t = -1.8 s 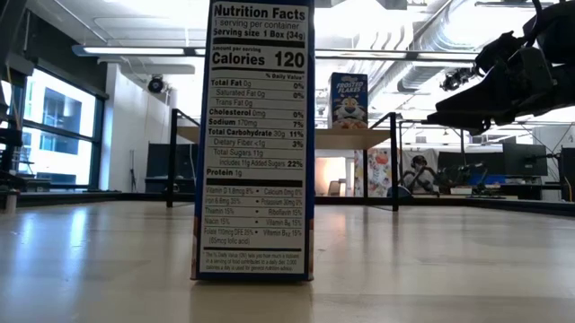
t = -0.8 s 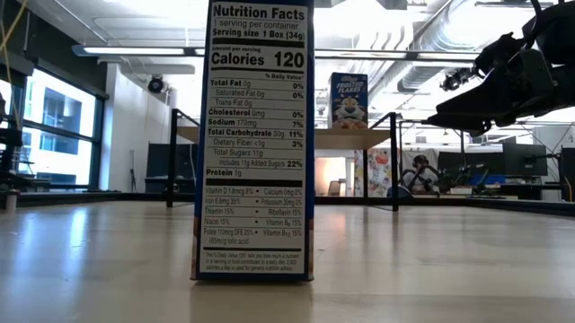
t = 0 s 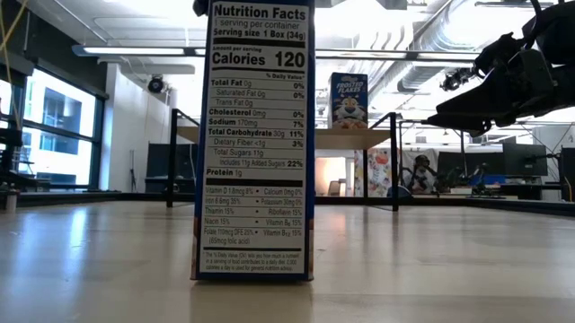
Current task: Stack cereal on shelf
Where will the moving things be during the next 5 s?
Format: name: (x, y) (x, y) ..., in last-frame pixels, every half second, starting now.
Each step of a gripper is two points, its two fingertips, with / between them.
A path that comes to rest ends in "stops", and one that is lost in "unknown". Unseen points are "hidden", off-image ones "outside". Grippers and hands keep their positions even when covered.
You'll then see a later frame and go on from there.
blue Frosted Flakes box: (255, 134) (255, 134) (255, 134) (255, 134) (255, 134) (256, 134) (255, 133) (257, 132) (247, 127) (245, 115) (258, 96)
robot's left gripper: (255, 42)/(272, 30) (270, 28)/(294, 4) (274, 38)/(305, 9) (248, 41)/(290, 4) (252, 67)/(307, 21) (246, 79)/(312, 26) (248, 88)/(318, 33) (247, 103)/(321, 50) (243, 103)/(308, 58) (254, 95)/(302, 59) (268, 74)/(306, 40)
robot's right gripper: (436, 111)/(428, 122) (436, 112)/(428, 122) (437, 115)/(429, 125) (438, 119)/(429, 128) (439, 123)/(430, 132) (441, 129)/(432, 138) stops

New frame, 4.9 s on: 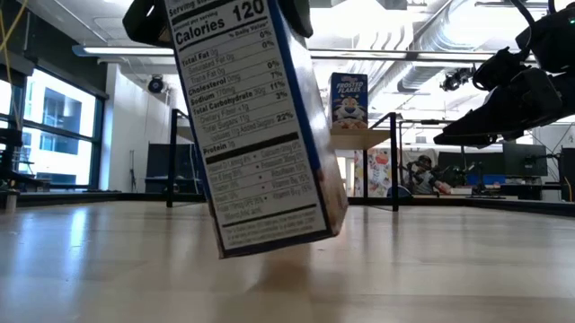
blue Frosted Flakes box: (252, 102) (282, 72) (324, 46) (356, 38) (379, 44) (389, 50) (395, 60) (386, 74) (376, 87) stops
robot's left gripper: (265, 75)/(304, 41) (289, 61)/(320, 25) (337, 22)/outside (354, 27)/outside (372, 30)/outside (375, 38)/(389, 9) (380, 39)/(392, 14) (374, 51)/(383, 31) (368, 60)/(375, 42) stops
robot's right gripper: (442, 133)/(434, 141) (442, 133)/(434, 141) (443, 135)/(434, 143) (443, 136)/(435, 144) (443, 136)/(435, 144) (443, 136)/(435, 144) (443, 133)/(434, 143) (441, 130)/(434, 141) (439, 79)/(426, 96) (434, 39)/(421, 57) (423, 45)/(407, 62)

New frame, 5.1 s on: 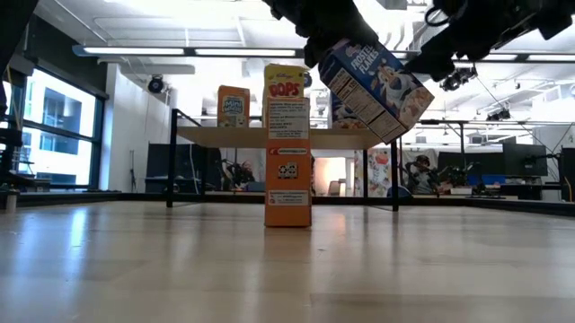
blue Frosted Flakes box: (376, 90) (376, 91) (377, 90) (382, 84) (381, 81) (380, 79) (377, 75) (370, 65) (365, 40) (369, 9) (369, 32)
robot's left gripper: (369, 59)/(374, 44) (369, 58)/(374, 44) (370, 57)/(375, 43) (374, 53)/(379, 38) (378, 48)/(383, 34) (379, 46)/(384, 32) (383, 43)/(390, 23) (353, 8)/outside outside (282, 5)/outside (265, 21)/outside
robot's right gripper: (421, 52)/(405, 68) (407, 64)/(391, 83) (401, 71)/(385, 90) (403, 68)/(386, 89) (400, 70)/(388, 85) (399, 68)/(387, 84) (396, 65)/(384, 81) (386, 70)/(377, 84) (371, 33)/(364, 44) (379, 0)/(374, 9) (384, 35)/(379, 43)

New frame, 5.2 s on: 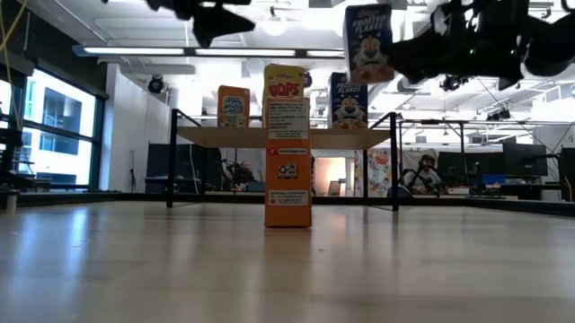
blue Frosted Flakes box: (368, 44) (359, 57) (358, 57) (358, 55) (356, 62) (354, 73) (351, 82) (350, 85) (349, 88) (348, 91) (350, 95)
robot's left gripper: (255, 27)/(252, 4) (214, 54)/(205, 34) (181, 73)/(167, 57) (167, 62)/(153, 48) (160, 68)/(148, 56) (161, 72)/(151, 59) stops
robot's right gripper: (381, 48)/(377, 55) (370, 62)/(367, 69) (370, 57)/(367, 65) (370, 57)/(367, 65) (370, 60)/(367, 67) (365, 78)/(363, 84) (362, 84)/(361, 90) (362, 91)/(361, 97) (362, 91)/(362, 96) (357, 95)/(357, 101) (355, 100)/(356, 105)

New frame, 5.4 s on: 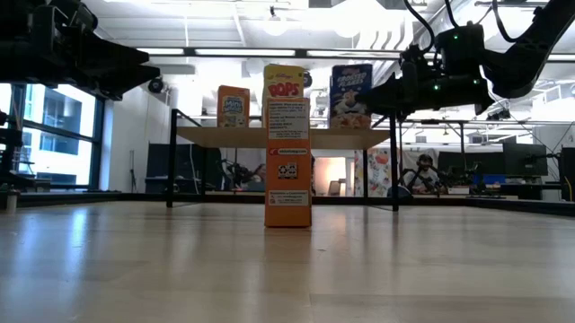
robot's left gripper: (161, 73)/(151, 60) (161, 73)/(151, 60) (161, 73)/(151, 60) (161, 73)/(151, 60) (161, 73)/(151, 60) (161, 73)/(151, 60) (161, 73)/(151, 60) (161, 73)/(151, 60) (161, 73)/(151, 60) (162, 68)/(152, 52) (160, 48)/(150, 23)
robot's right gripper: (355, 101)/(356, 107) (363, 101)/(365, 109) (375, 98)/(376, 106) (372, 98)/(375, 106) (370, 98)/(375, 106) (370, 97)/(376, 105) (369, 93)/(374, 102) (382, 73)/(386, 84) (387, 20)/(384, 36) outside/(373, 15) outside/(360, 14)

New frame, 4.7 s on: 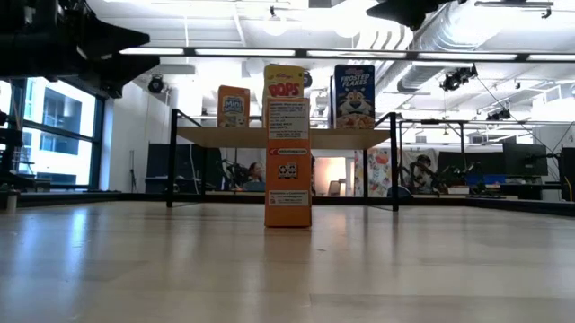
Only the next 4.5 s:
robot's left gripper: (161, 61)/(152, 42) (158, 28)/(146, 1) outside outside (71, 19)/outside outside outside outside outside outside
robot's right gripper: outside/(367, 14) outside/(361, 16) (364, 5)/(362, 24) (367, 16)/(365, 33) (368, 19)/(366, 36) (367, 22)/(365, 39) (360, 26)/(359, 42) (360, 25)/(359, 41) stops

